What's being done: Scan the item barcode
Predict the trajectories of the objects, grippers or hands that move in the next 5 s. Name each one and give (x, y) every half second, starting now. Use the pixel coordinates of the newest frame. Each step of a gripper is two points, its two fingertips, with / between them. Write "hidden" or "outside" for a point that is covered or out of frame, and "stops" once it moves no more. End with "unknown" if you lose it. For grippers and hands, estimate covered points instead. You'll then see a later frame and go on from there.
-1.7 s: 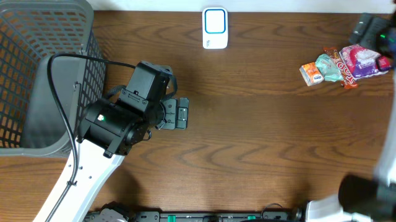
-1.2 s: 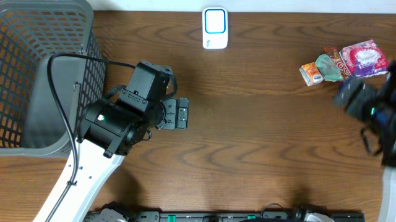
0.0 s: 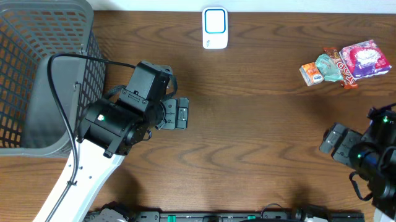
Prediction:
left gripper: (140, 110)/(184, 113) (140, 110)/(184, 113) (140, 110)/(184, 113) (140, 110)/(184, 113) (140, 110)/(184, 113) (140, 110)/(184, 113) (140, 110)/(184, 113) (140, 110)/(184, 113) (140, 110)/(184, 113) (139, 111)/(183, 115) (123, 119)/(164, 122)
right gripper: (325, 134)/(361, 152) (302, 136)/(339, 146) (292, 131)/(329, 135) (284, 126)/(322, 126) stops

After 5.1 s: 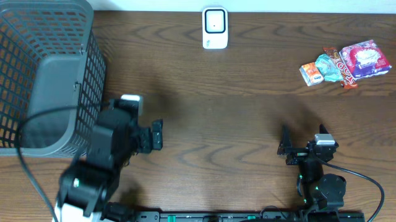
left gripper: (119, 121)/(160, 123) (114, 127)/(152, 129) (112, 125)/(147, 126) (110, 121)/(144, 123) (109, 125)/(142, 125) (107, 125)/(141, 125) (103, 126)/(137, 124) stops

